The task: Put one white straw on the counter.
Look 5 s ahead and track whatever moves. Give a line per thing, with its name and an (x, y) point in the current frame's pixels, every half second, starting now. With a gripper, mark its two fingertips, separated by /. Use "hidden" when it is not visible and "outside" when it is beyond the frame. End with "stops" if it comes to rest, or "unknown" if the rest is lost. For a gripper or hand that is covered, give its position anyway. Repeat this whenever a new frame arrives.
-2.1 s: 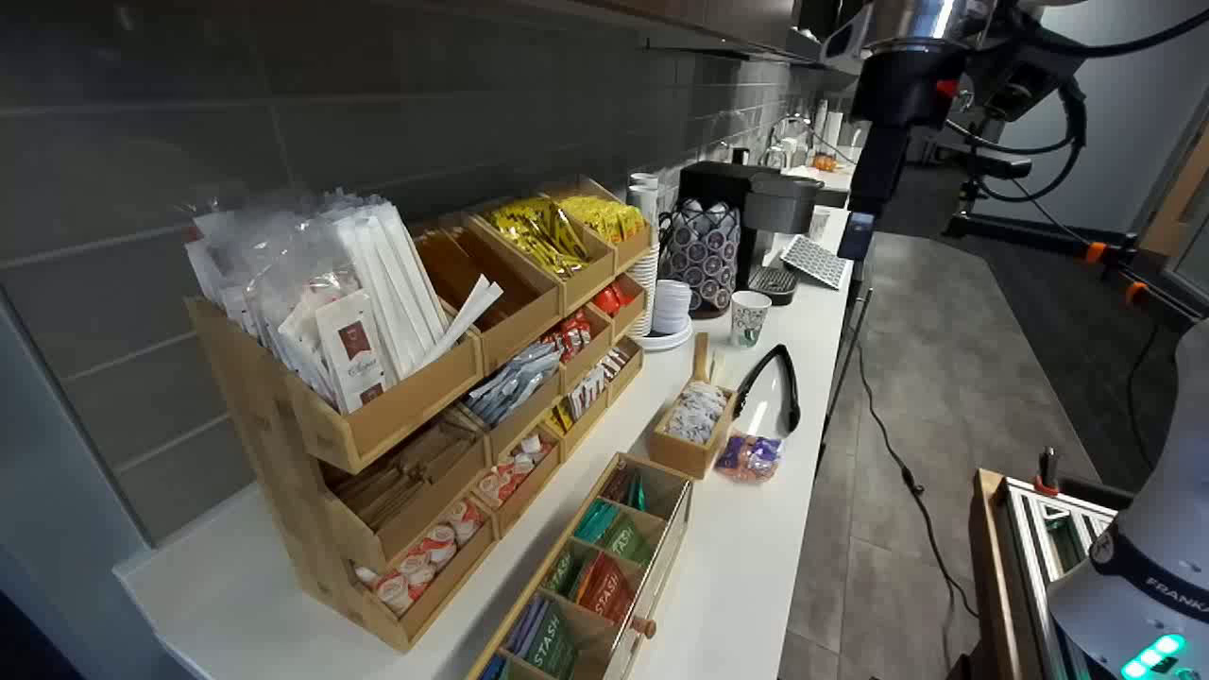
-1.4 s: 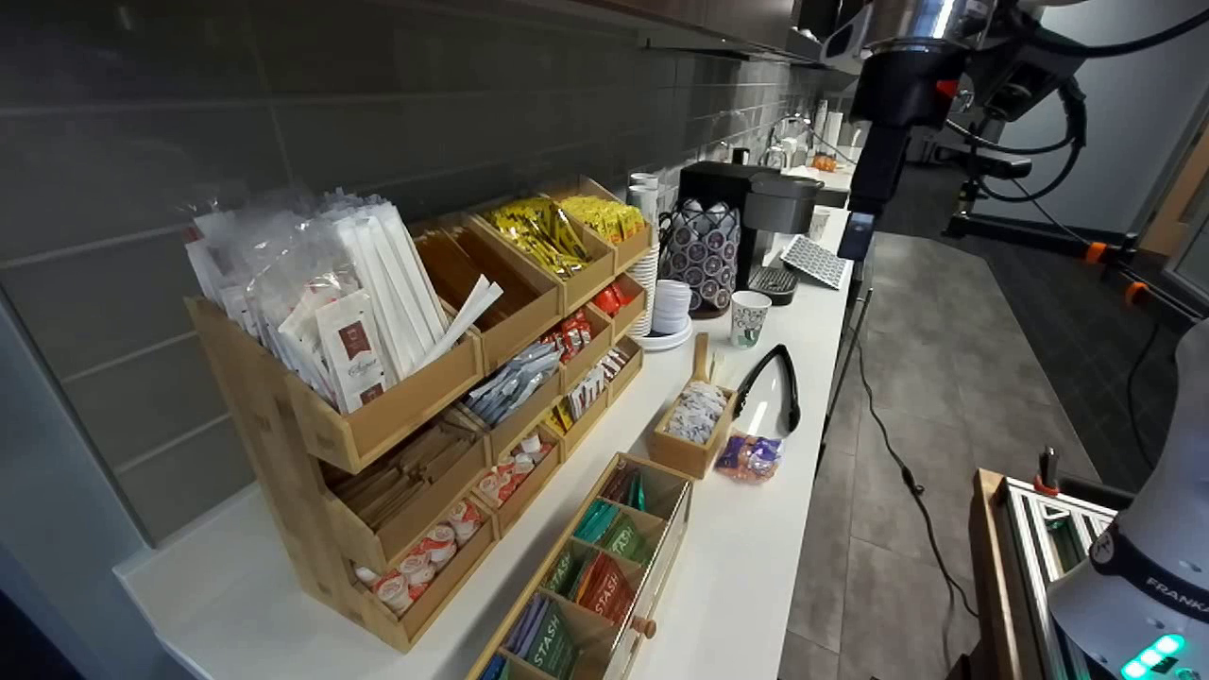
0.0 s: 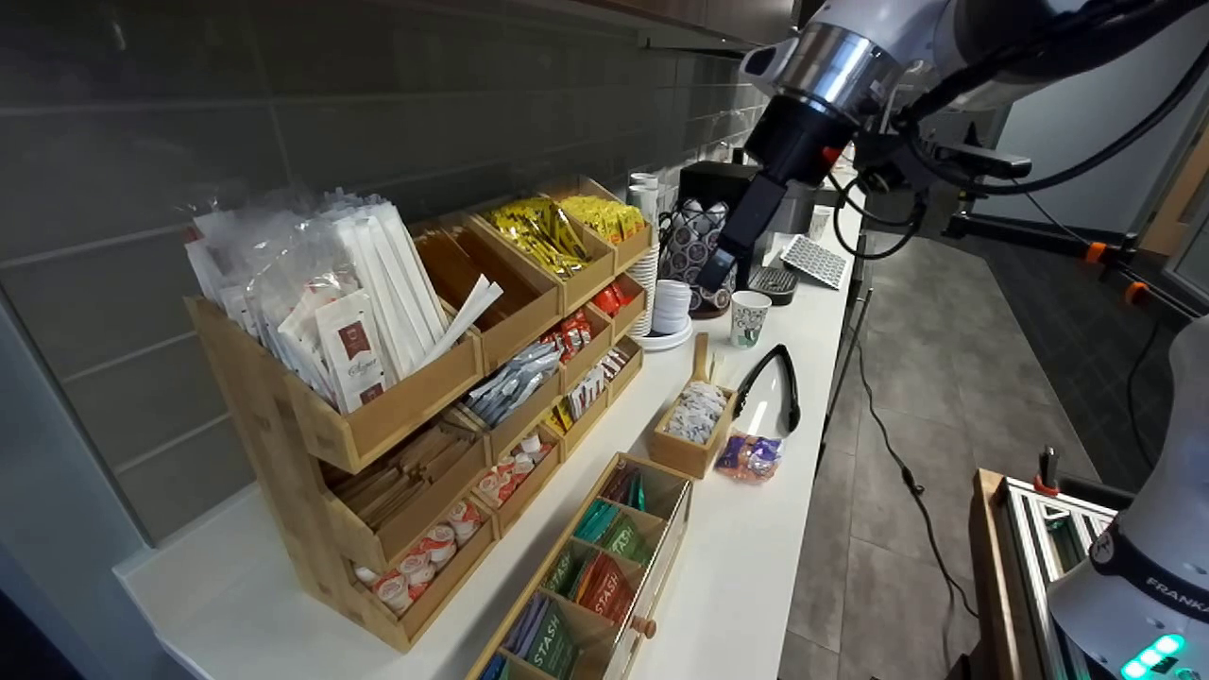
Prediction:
gripper: (713, 273)/(705, 288) (655, 298)/(646, 316) (609, 299)/(597, 309) (595, 291)/(589, 305) (555, 289)/(558, 302) (527, 294)/(536, 309) (510, 301)/(519, 315) (506, 310)/(511, 317) (502, 267)/(513, 282) (491, 278)/(500, 294) (476, 289)/(484, 306)

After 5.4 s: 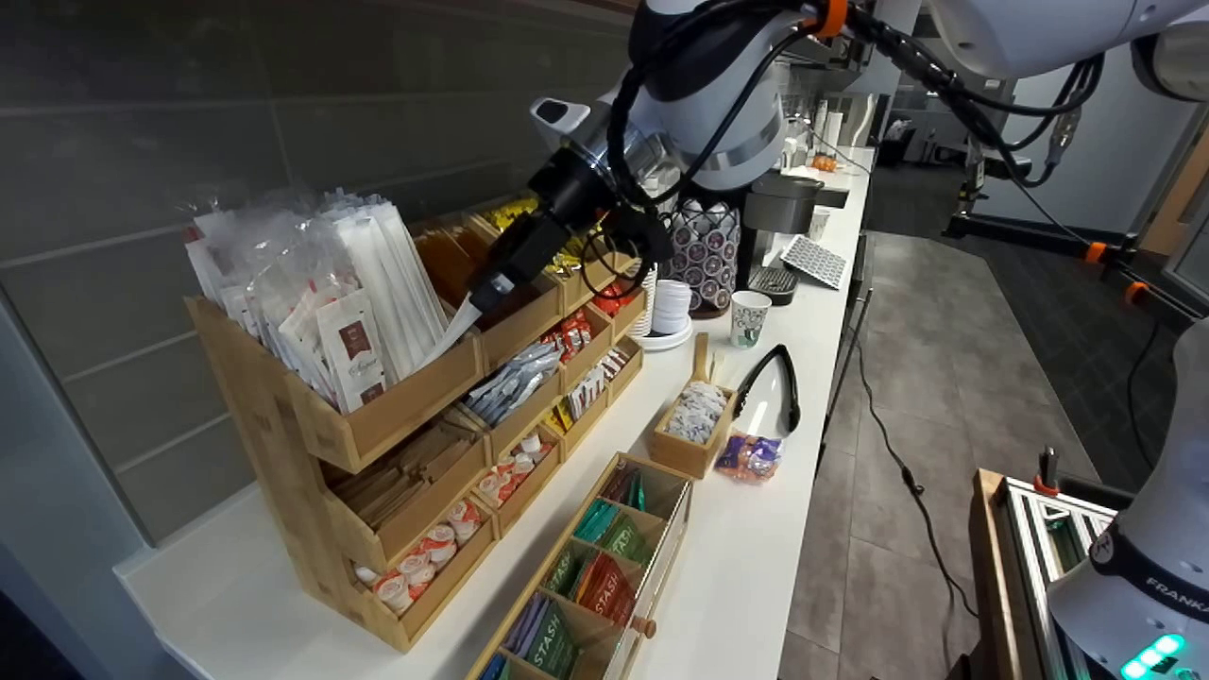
white paper-wrapped straw: (433, 344) (433, 344) (435, 349) (440, 346) (444, 327) (463, 297) (495, 273) (519, 267) (535, 265) (544, 264) (548, 194)
gripper: (472, 292)/(479, 309) (468, 301)/(473, 314) (468, 311)/(469, 314) (470, 312)/(471, 313) (470, 300)/(470, 300) (489, 259)/(489, 259) (528, 231)/(528, 231) (553, 230)/(552, 230) (564, 229)/(564, 229) (575, 229)/(574, 229) (582, 190)/(582, 190)

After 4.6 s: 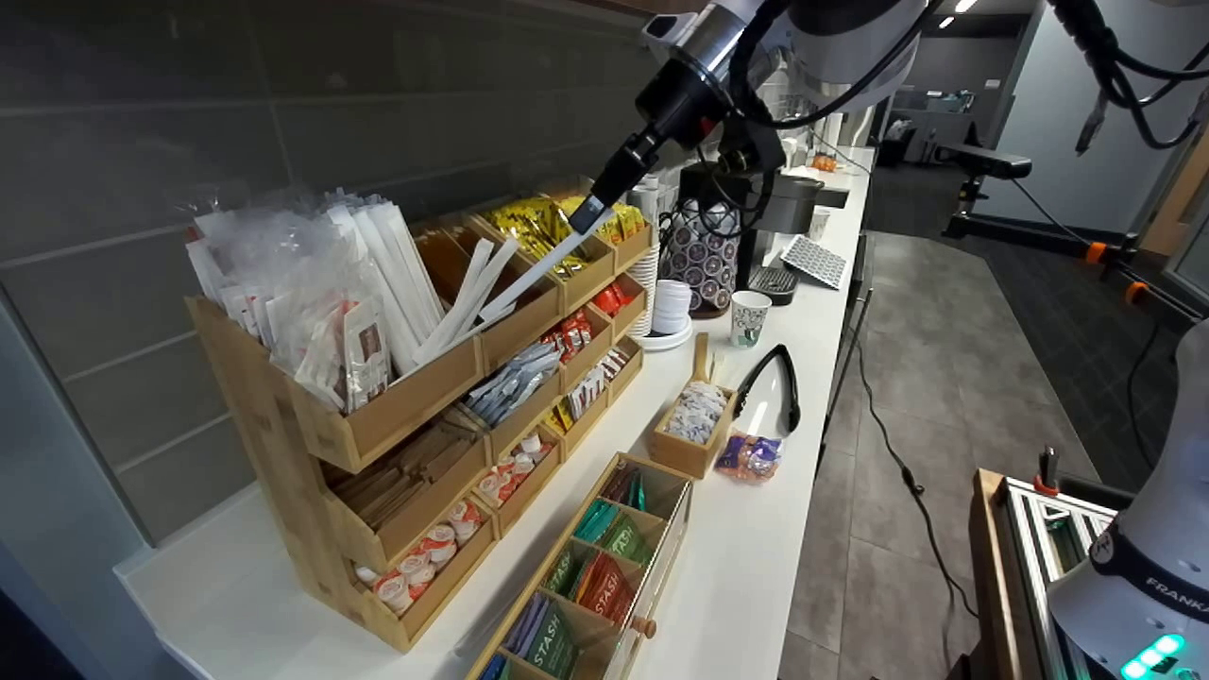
white paper-wrapped straw: (546, 264) (549, 177) (565, 138) (591, 158) (645, 185) (707, 229) (716, 285) (725, 342) (706, 370) (685, 391) (667, 408)
gripper: (576, 229)/(576, 229) (581, 158)/(581, 158) (600, 106)/(599, 106) (618, 127)/(618, 127) (671, 148)/(670, 148) (729, 198)/(728, 198) (756, 241)/(755, 241) (750, 297)/(750, 298) (726, 323)/(726, 324) (710, 350)/(710, 351) (695, 369)/(695, 370)

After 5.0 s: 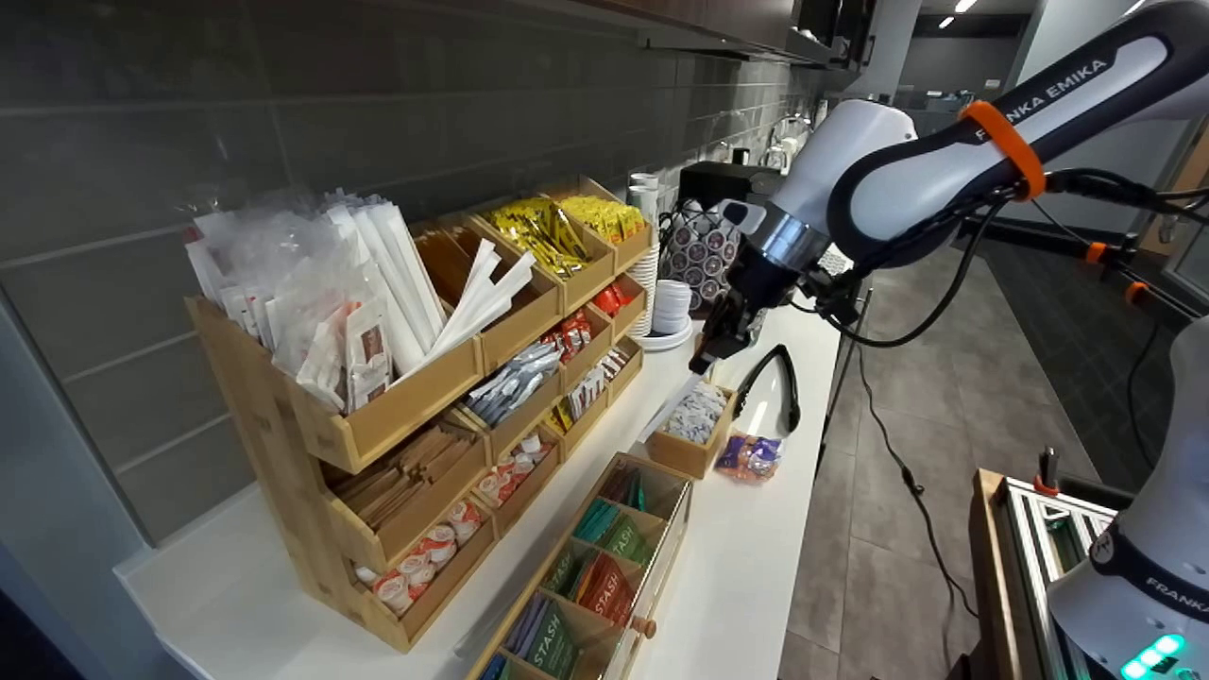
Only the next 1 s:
white paper-wrapped straw: (667, 408) (659, 425) (678, 480)

